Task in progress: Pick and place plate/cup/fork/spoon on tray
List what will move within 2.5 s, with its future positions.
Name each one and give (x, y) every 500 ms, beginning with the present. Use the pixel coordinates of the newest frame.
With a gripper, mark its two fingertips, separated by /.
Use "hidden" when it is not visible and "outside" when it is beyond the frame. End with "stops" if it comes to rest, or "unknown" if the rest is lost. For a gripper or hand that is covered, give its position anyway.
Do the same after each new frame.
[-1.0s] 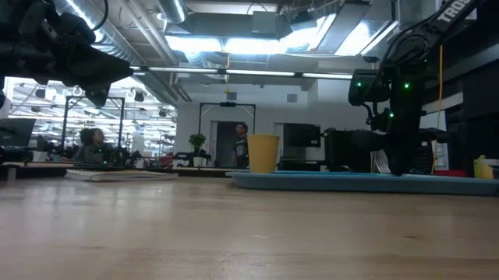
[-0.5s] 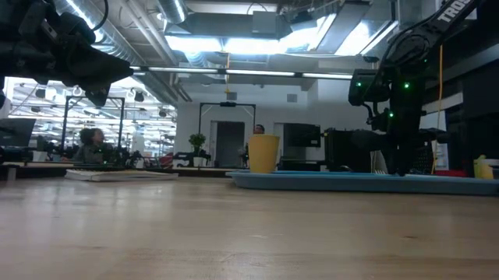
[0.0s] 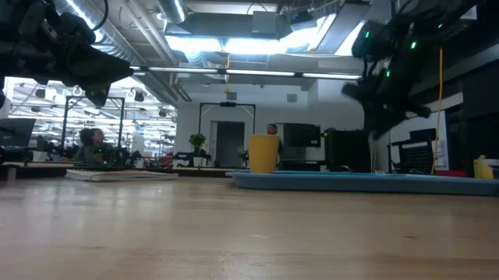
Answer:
robot's right gripper: (365, 139)/(374, 141) (336, 92)/(339, 96) (365, 73)/(358, 82) (400, 57)/(389, 67) (419, 69)/(406, 79) (425, 55)/(413, 65)

